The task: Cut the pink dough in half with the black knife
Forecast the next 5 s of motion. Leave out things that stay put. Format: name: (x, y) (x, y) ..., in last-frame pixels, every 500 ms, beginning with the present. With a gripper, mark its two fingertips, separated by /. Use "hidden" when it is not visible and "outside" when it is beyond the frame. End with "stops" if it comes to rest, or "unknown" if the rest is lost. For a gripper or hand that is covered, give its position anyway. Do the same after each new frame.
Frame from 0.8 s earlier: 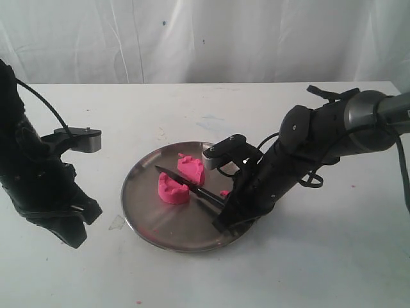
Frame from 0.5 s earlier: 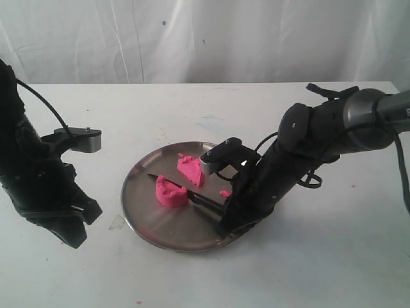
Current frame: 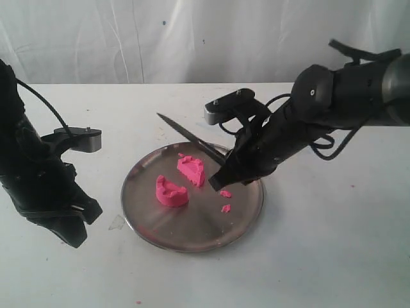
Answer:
black knife: (207, 149) (246, 154) (232, 165) (220, 175) (218, 180) stops
round metal plate: (192, 196) (192, 196) (185, 195) (178, 194) stops
crescent pink dough half: (170, 193) (170, 193) (164, 190) (158, 189) stops
wedge-shaped pink dough half: (192, 170) (192, 170) (186, 168) (181, 168) stops
robot's left gripper: (77, 243)/(80, 244) (77, 244)/(80, 244) (77, 247)/(79, 248) (78, 247)/(80, 248) (79, 247)/(81, 248) (80, 240)/(82, 240) (59, 216)/(61, 217) outside outside stops
robot's right gripper: (224, 181)/(232, 176) (258, 186)/(266, 182) (250, 200)/(258, 196) (237, 202)/(245, 196) (229, 201)/(243, 193) (248, 170)/(263, 164) (347, 155)/(351, 156) outside outside stops

